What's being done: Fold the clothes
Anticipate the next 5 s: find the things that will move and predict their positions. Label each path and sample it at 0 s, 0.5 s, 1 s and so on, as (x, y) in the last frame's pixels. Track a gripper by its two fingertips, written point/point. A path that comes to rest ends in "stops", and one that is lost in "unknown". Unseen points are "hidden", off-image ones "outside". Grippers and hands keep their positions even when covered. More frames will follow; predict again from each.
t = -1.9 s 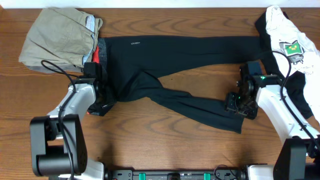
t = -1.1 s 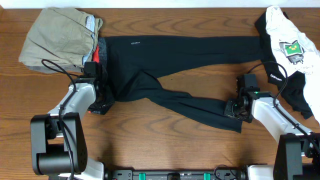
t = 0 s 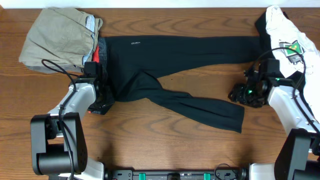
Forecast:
robot's left gripper: (98, 105)/(109, 101) (98, 105)/(109, 101) (98, 105)/(109, 101) (98, 105)/(109, 101) (98, 105)/(109, 101) (98, 105)/(109, 101) (98, 104)/(109, 100) (98, 104)/(109, 100) (98, 104)/(109, 100) (97, 104)/(108, 100) (91, 112)/(102, 107)
robot's right gripper: (230, 96)/(242, 99) (227, 103)/(237, 104) (232, 109)/(236, 110) (237, 106)/(237, 106) (253, 95)/(253, 95) (240, 97)/(251, 101) (238, 99)/(251, 104) (239, 94)/(242, 96) (242, 99)/(242, 99) (263, 83)/(263, 83) (282, 91)/(282, 91)

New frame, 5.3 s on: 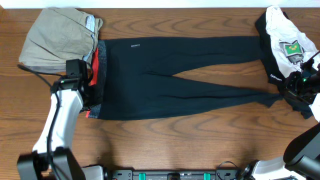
black leggings with red waistband: (162, 76) (164, 76) (165, 76) (165, 76) (165, 76) (165, 76) (165, 76) (165, 76) (165, 76) (165, 77) (167, 84)
robot's left gripper: (84, 105)/(97, 100) (82, 106)/(95, 101) (86, 117)/(98, 109) (95, 121)/(101, 107) (93, 117)/(95, 111) (94, 113)/(94, 113) (94, 113)/(94, 113) (94, 113)/(94, 113) (94, 113)/(94, 113) (92, 106)/(92, 105) (86, 113)/(86, 112)
robot's right gripper: (281, 92)/(284, 94) (278, 92)/(287, 99) (262, 106)/(271, 113) (259, 108)/(267, 116) (260, 108)/(266, 115) (264, 113)/(269, 118) (261, 109)/(270, 119) (262, 101)/(271, 112) (263, 105)/(263, 105) (271, 111)/(271, 111) (284, 109)/(284, 109)

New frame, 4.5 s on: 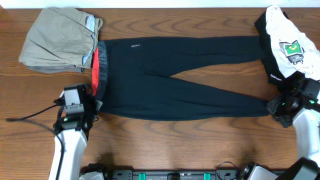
black leggings with red waistband: (165, 78) (167, 85) (168, 86) (164, 78) (161, 75) stops
robot's left gripper: (91, 105)/(92, 104) (85, 114)/(86, 113) (77, 103)/(77, 103) (81, 86)/(81, 86) (82, 72)/(82, 71) (86, 66)/(86, 66) (81, 73)/(92, 56) (76, 78)/(92, 62) (71, 95)/(89, 79) stops
robot's right gripper: (272, 110)/(272, 110) (284, 109)/(284, 109) (295, 98)/(295, 98) (282, 69)/(282, 69) (261, 52)/(261, 52) (261, 44)/(261, 44) (252, 40)/(262, 46) (254, 44)/(265, 49) (254, 46)/(264, 49) (249, 53)/(258, 54) (251, 53)/(253, 53)

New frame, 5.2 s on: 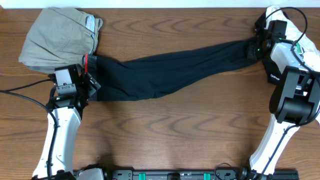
black leggings with red waistband: (160, 73) (162, 73) (170, 72) (178, 72) (175, 73) (172, 73) (170, 74) stops
robot's right gripper: (250, 55)/(250, 55) (254, 51)/(254, 51) (266, 47)/(266, 47) (281, 46)/(281, 46) (238, 48)/(238, 48) (204, 53)/(204, 53) (188, 62)/(188, 62) (172, 74)/(179, 71) (170, 67)/(184, 60) (176, 69)/(184, 65) (180, 74)/(186, 71)

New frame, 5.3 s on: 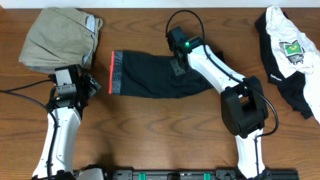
robot's left gripper: (71, 98)/(90, 82) (71, 98)/(90, 82) (71, 98)/(90, 82) (71, 98)/(90, 82) (71, 98)/(90, 82) (72, 95)/(92, 80) (91, 83)/(112, 75) (104, 74)/(124, 71) (108, 75)/(126, 77) (110, 77)/(127, 79) (121, 82)/(122, 82)
robot's right gripper: (181, 71)/(187, 68) (181, 73)/(188, 70) (185, 73)/(185, 73) (186, 74)/(186, 74) (179, 64)/(179, 64) (164, 74)/(182, 66) (178, 51)/(201, 44) (191, 52)/(214, 45) stops

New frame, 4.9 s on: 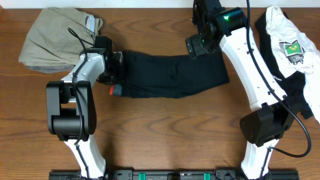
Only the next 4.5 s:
black leggings with red waistband: (169, 75) (162, 75) (149, 75) (148, 75) (148, 75) (165, 75) (173, 76) stops
robot's left gripper: (118, 82)/(123, 82) (115, 84)/(116, 83) (103, 78)/(104, 78) (102, 79)/(102, 78) (104, 75)/(105, 75) (142, 64)/(143, 64) (172, 68)/(173, 69) (165, 64)/(186, 72) (126, 42)/(152, 45) (100, 49)/(126, 48)
robot's right gripper: (192, 52)/(214, 46) (201, 47)/(202, 47) (195, 57)/(195, 57) (200, 67)/(200, 67) (196, 70)/(196, 70) (194, 71)/(194, 71) (194, 71)/(194, 71) (194, 71)/(194, 71) (199, 69)/(201, 69) (183, 55)/(191, 53)

